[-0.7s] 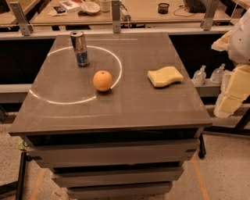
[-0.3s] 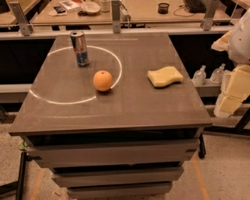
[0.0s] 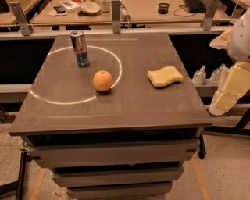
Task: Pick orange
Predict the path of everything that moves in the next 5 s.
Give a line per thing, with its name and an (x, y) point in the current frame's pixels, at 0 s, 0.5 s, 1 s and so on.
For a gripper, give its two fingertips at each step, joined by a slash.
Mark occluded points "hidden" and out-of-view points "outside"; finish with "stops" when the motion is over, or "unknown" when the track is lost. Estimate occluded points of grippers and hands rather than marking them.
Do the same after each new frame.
robot gripper: (215, 111)/(211, 45) (188, 98)/(191, 42) (167, 93)/(173, 43) (149, 93)/(156, 45) (131, 93)/(139, 48) (121, 93)/(130, 50) (114, 94)/(124, 51) (109, 95)/(119, 54) (107, 97)/(118, 59) (105, 98)/(115, 61) (102, 97)/(111, 64)

